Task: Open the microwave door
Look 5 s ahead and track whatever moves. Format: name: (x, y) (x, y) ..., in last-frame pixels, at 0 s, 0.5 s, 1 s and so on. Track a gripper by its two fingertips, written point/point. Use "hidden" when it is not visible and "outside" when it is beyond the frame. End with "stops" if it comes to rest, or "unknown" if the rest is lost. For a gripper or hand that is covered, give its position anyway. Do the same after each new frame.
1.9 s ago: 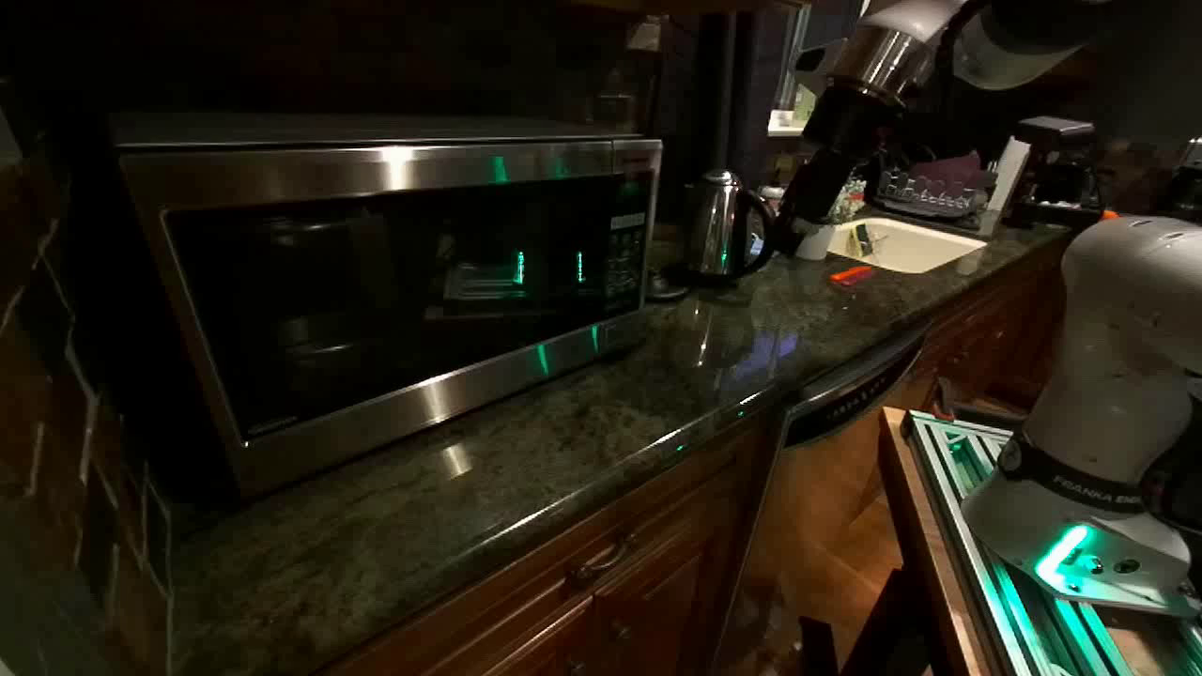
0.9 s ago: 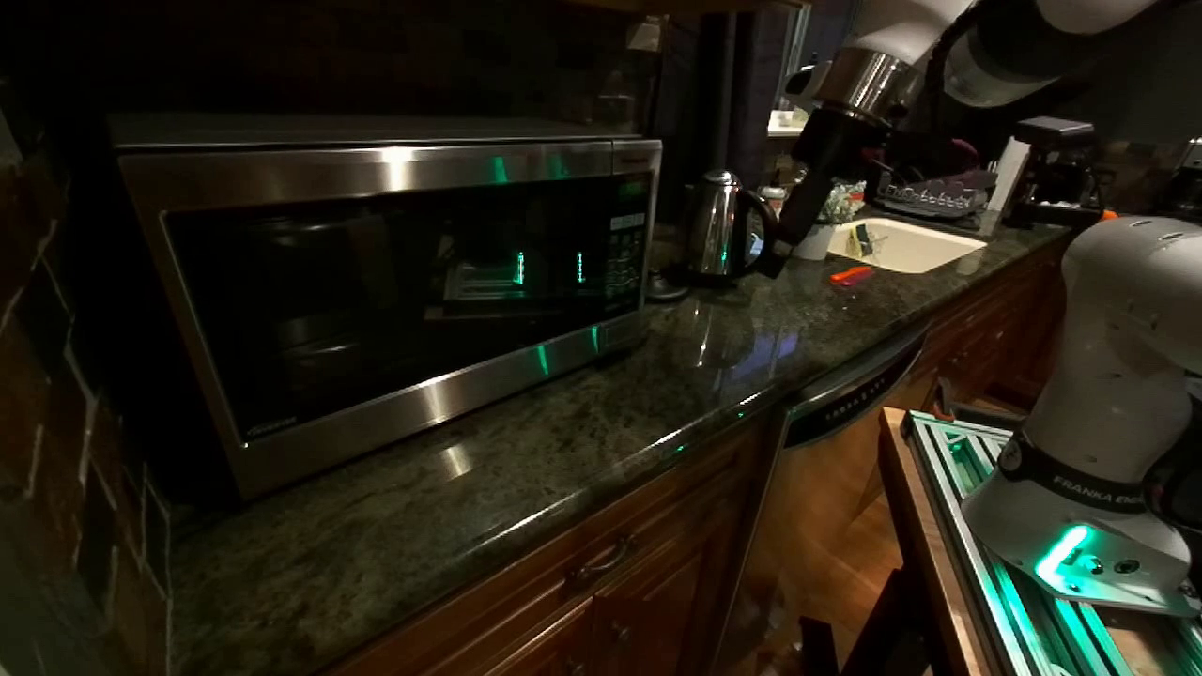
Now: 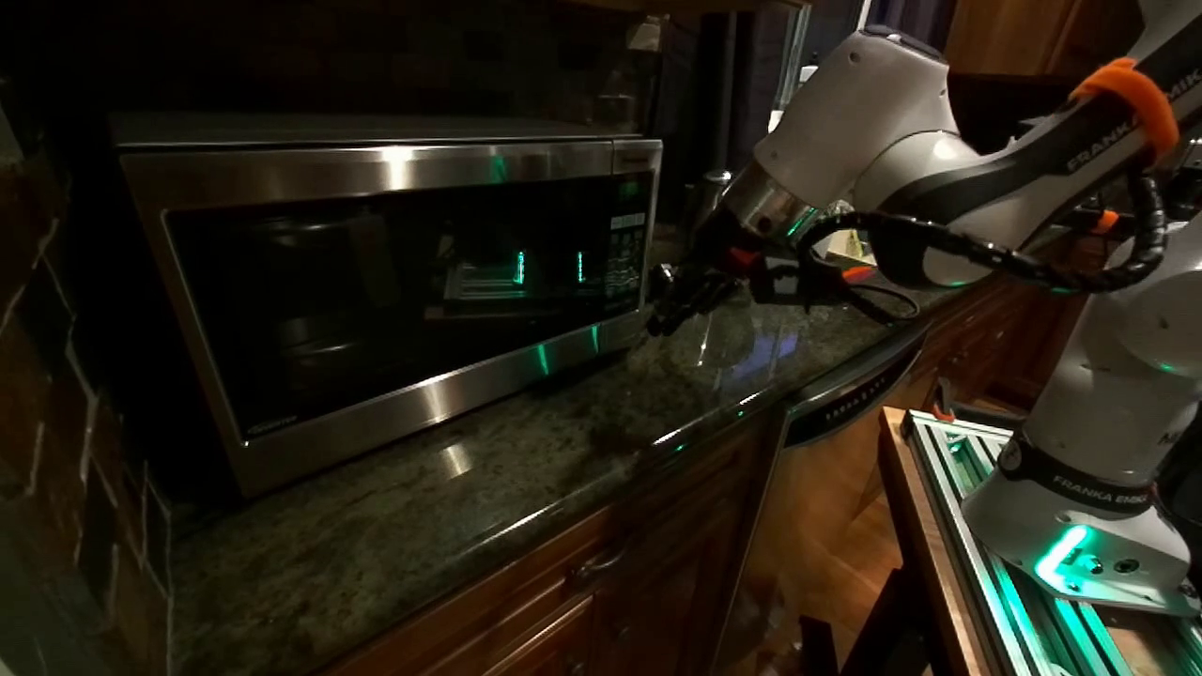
gripper: (663, 329)/(651, 330) (658, 325)/(657, 325) (662, 336)/(662, 336) (643, 335)/(642, 335) (626, 334)/(626, 334) (622, 346)/(622, 346) (622, 344)/(622, 344) (622, 338)/(622, 338) (622, 331)/(621, 331) (614, 328)/(614, 328) (608, 325)/(608, 325)

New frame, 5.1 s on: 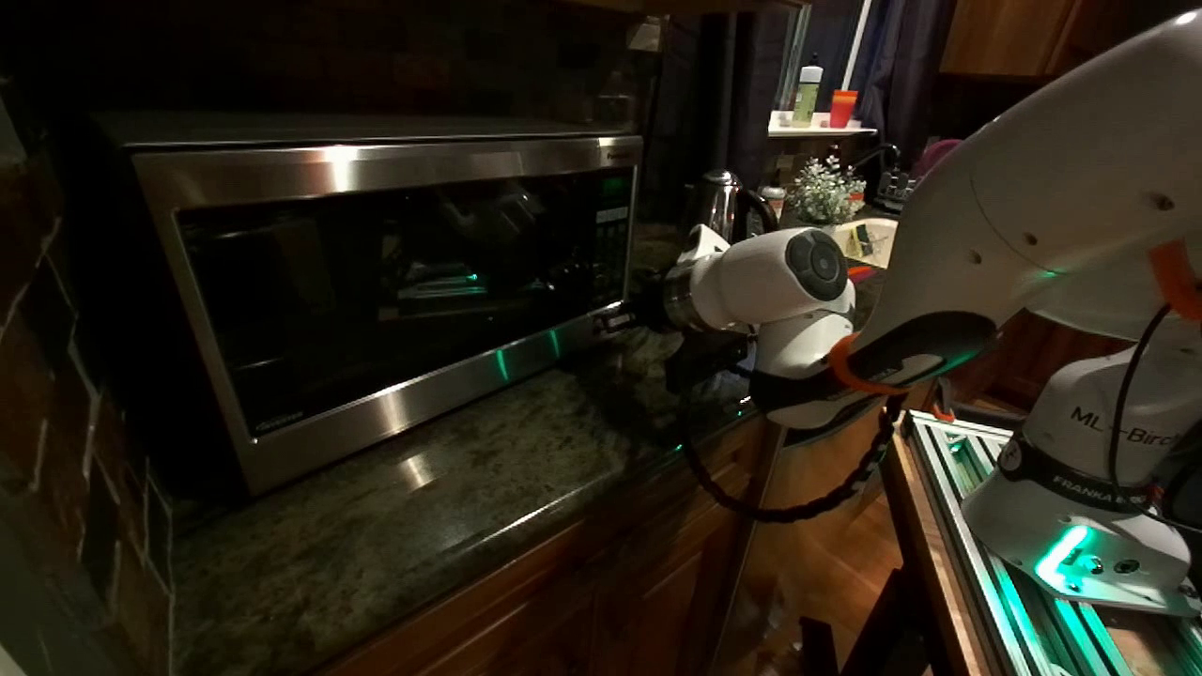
gripper: (607, 325)/(607, 325) (603, 323)/(602, 323) (602, 322)/(602, 322) (635, 327)/(634, 327) (675, 351)/(675, 351) (708, 326)/(708, 326) (741, 254)/(740, 254) (738, 217)/(737, 217) (706, 114)/(706, 114) (643, 92)/(642, 92) (600, 98)/(600, 98)

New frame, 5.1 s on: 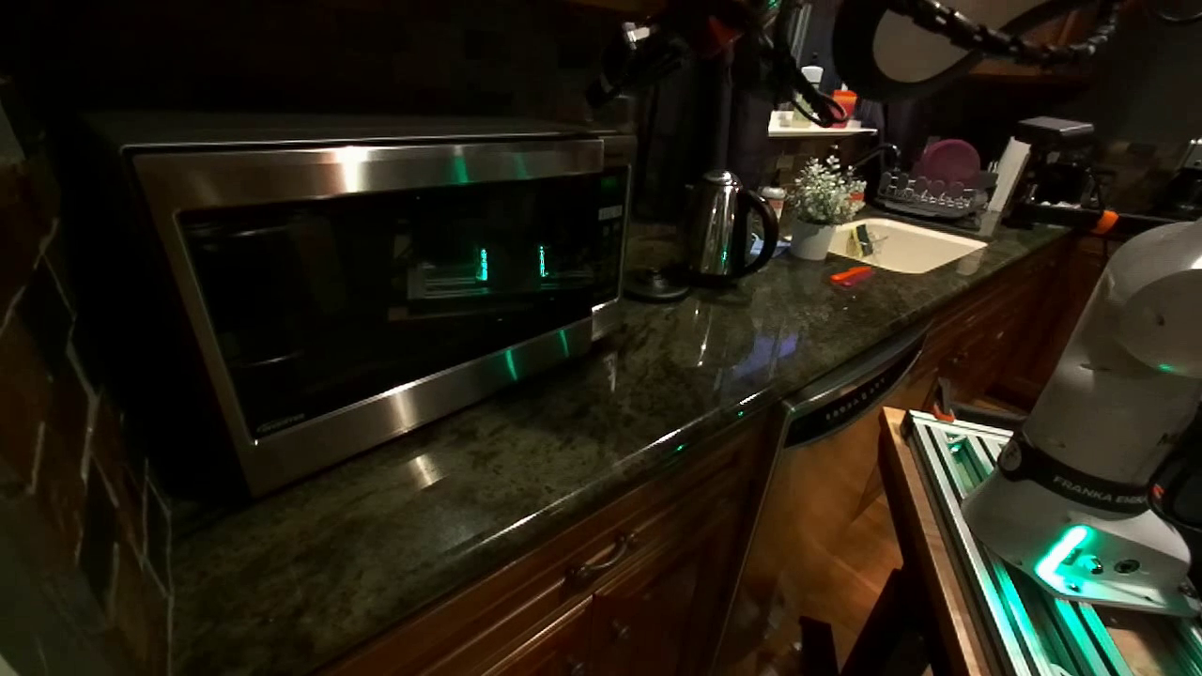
microwave door: (381, 282) (381, 282) (382, 282) (390, 287) (398, 292) (405, 296) (419, 302) (453, 322) (477, 345) (488, 367) (498, 385)
gripper: (592, 101)/(592, 101) (579, 119)/(579, 119) (578, 129)/(578, 129) (585, 134)/(584, 134) (588, 135)/(588, 135) (595, 136)/(594, 136) (613, 171)/(612, 170) (628, 209)/(627, 209) (657, 213)/(657, 213) (752, 194)/(745, 202) (813, 130)/(815, 163)

